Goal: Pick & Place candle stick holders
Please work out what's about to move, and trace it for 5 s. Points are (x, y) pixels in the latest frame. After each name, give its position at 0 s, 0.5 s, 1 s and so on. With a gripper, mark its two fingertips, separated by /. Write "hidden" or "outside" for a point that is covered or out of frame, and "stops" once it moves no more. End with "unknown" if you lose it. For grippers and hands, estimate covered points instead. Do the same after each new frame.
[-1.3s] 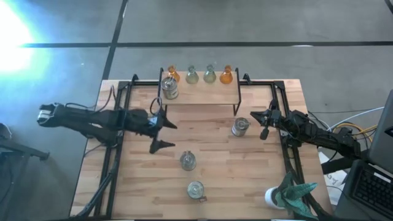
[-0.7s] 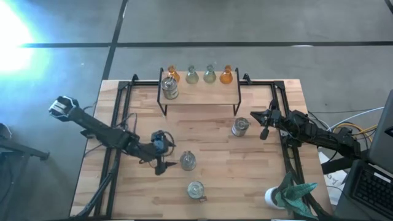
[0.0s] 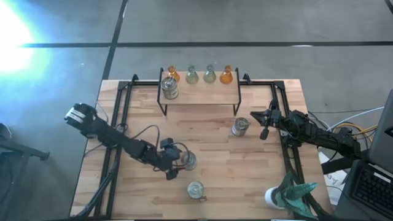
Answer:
tin can candle holder: (189, 161) (190, 160) (192, 159) (195, 155) (202, 125) (203, 101) (200, 93) (200, 90) stops
robot's left gripper: (184, 153)/(186, 170) (190, 156)/(192, 172) (194, 155)/(196, 171) (197, 150)/(200, 164) (202, 120)/(211, 132) (199, 91)/(209, 102) (196, 89)/(208, 97) (194, 84)/(206, 91) (195, 82)/(207, 90) (196, 78)/(208, 88) (197, 63)/(211, 75)

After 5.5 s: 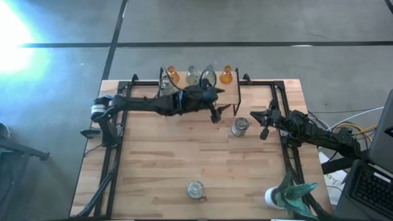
tin can candle holder: (200, 90) (200, 90) (197, 89) (197, 88) (196, 87) (195, 87) (193, 87) stops
robot's left gripper: (223, 89)/(229, 103) (232, 110)/(233, 115) (225, 97)/(227, 100) (223, 94)/(226, 97) (230, 98)/(232, 101) (230, 95)/(232, 98) (228, 91)/(230, 94) (226, 89)/(228, 91) (230, 93)/(232, 97) (224, 98)/(225, 102) (171, 102)/(172, 107)

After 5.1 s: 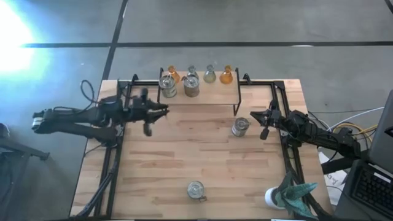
robot's left gripper: (168, 105)/(168, 109) (166, 123)/(166, 127) (166, 128)/(166, 132) (164, 133)/(164, 136) (161, 138)/(161, 141) stops
robot's right gripper: (250, 114)/(250, 113) (250, 114)/(250, 113) (250, 114)/(250, 113) (254, 109)/(254, 108) (258, 105)/(257, 104) (233, 131)/(233, 131) (227, 154)/(227, 153) (215, 165)/(215, 163) (209, 176)/(207, 165) (205, 187)/(201, 174) (199, 181)/(196, 168)

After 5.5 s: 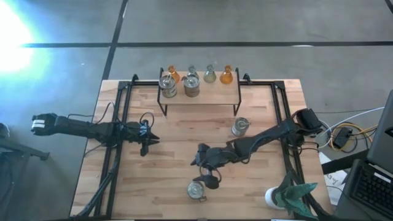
robot's left gripper: (160, 139)/(160, 142) (160, 137)/(160, 140) (163, 122)/(164, 126) stops
robot's right gripper: (194, 181)/(191, 167) (191, 177)/(190, 162) (191, 175)/(191, 161) (191, 175)/(191, 161) (197, 181)/(195, 167) (200, 192)/(196, 174) (197, 196)/(194, 177) (196, 200)/(193, 181) (197, 200)/(193, 182) (197, 198)/(193, 179) (193, 190)/(191, 174)

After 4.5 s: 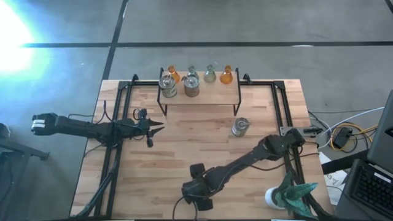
tin can candle holder: hidden hidden hidden (206, 121) (207, 104) (209, 88) stops
robot's right gripper: (197, 198)/(193, 179) (193, 190)/(191, 174) (195, 166)/(195, 150) (206, 127)/(210, 113) (210, 99)/(220, 90) (208, 90)/(218, 82) (207, 89)/(217, 81) (206, 89)/(217, 80) (205, 89)/(216, 81) (204, 89)/(216, 80) (207, 85)/(219, 75)

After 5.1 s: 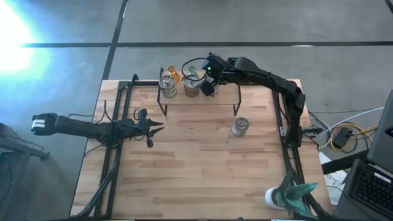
robot's right gripper: (207, 83)/(219, 73) (221, 82)/(236, 71) (231, 104)/(249, 97) (237, 125)/(251, 116) (237, 126)/(248, 117) (237, 129)/(246, 119) (236, 131)/(245, 121) (235, 135)/(244, 125) (229, 137)/(237, 127) (229, 137)/(239, 128) (232, 136)/(240, 128)

